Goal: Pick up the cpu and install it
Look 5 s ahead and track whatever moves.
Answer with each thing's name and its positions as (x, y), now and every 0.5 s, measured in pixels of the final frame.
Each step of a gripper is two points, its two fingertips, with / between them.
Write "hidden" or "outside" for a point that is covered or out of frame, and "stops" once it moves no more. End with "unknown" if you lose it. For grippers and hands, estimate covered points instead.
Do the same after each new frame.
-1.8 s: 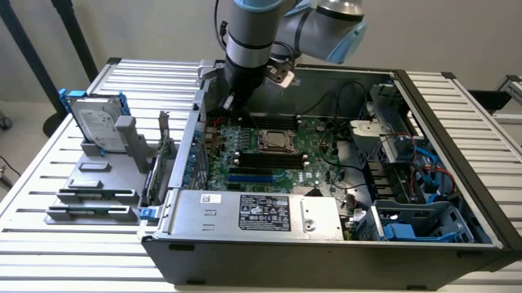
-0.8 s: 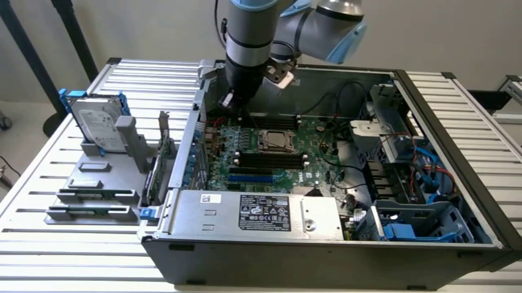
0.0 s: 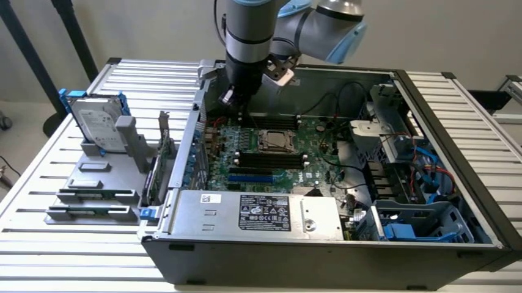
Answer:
thin metal CPU socket lever: (253, 120) (255, 120) (256, 120) (258, 120) (261, 120) (263, 120) (266, 121) stops
gripper: (243, 112)/(243, 112) (244, 111)/(244, 110) (247, 109)/(247, 108) (252, 108)/(252, 108) (257, 108)/(257, 108) (261, 108)/(261, 108) (261, 110)/(261, 110) (261, 114)/(261, 114) (261, 117)/(261, 117) (261, 120)/(261, 120) (261, 122)/(261, 122)

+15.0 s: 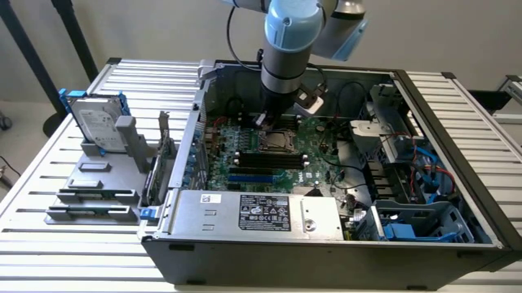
gripper: (272, 129)/(272, 129) (273, 129)/(273, 129) (274, 129)/(274, 129) (276, 130)/(276, 129) (277, 130)/(277, 130) (279, 130)/(279, 130) stops

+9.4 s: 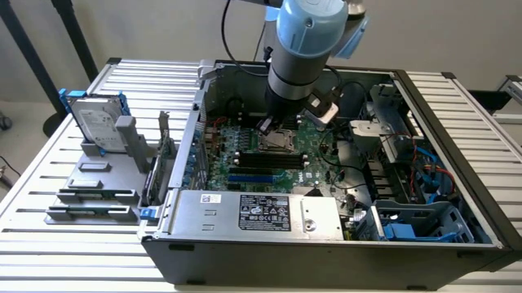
gripper: (276, 131)/(277, 130) (275, 132)/(275, 132) (273, 134)/(274, 133) (271, 136)/(272, 135) (267, 137)/(267, 137) (264, 138)/(264, 138) (263, 139)/(263, 138) (261, 140)/(261, 139) stops

